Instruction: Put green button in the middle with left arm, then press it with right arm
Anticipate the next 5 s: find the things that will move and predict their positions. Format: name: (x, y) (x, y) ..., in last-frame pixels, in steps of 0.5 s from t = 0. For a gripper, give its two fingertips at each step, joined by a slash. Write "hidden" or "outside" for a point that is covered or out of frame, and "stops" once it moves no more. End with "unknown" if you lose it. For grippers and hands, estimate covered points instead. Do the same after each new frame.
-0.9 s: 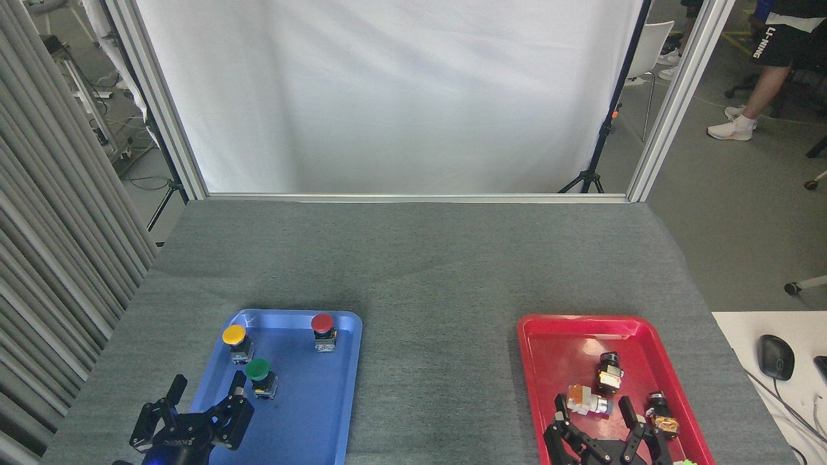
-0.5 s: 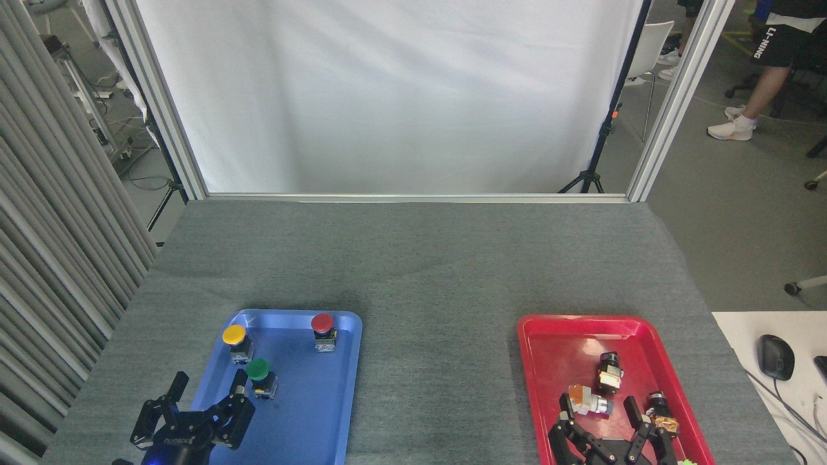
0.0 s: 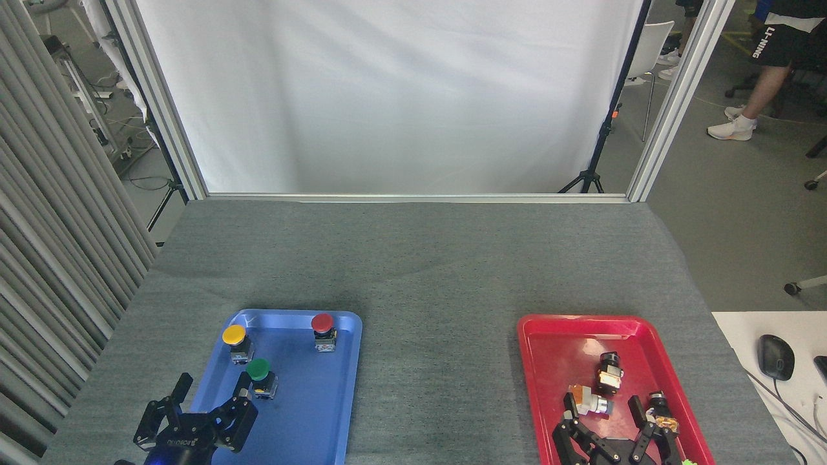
robot's left gripper: (188, 370)/(242, 369) (188, 373)/(242, 371) (189, 377)/(242, 375) (189, 377)/(242, 375) (195, 380)/(247, 380) (194, 380)/(247, 380) (194, 386)/(245, 384) (203, 396)/(253, 393) (230, 384)/(278, 386) (262, 369)/(278, 370) (278, 365)/(278, 365)

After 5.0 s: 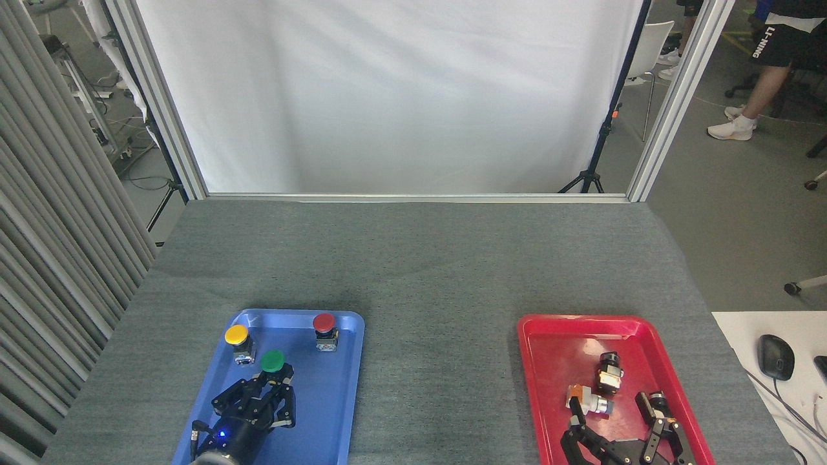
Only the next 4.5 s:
green push button: (275, 369) (389, 350) (447, 368) (452, 378) stops
robot's left gripper: (280, 362)/(280, 362) (393, 339)/(393, 339) (456, 360)/(456, 360) (440, 360)/(471, 383) (435, 353)/(477, 383) (233, 371)/(290, 373) (177, 394)/(237, 388) stops
robot's right gripper: (636, 392)/(574, 398) (637, 393)/(575, 398) (642, 396)/(580, 399) (641, 399)/(579, 401) (639, 398)/(578, 400) (555, 375)/(538, 377) (485, 364)/(485, 364) (450, 371)/(450, 371) (448, 372)/(448, 372) (457, 347)/(457, 347)

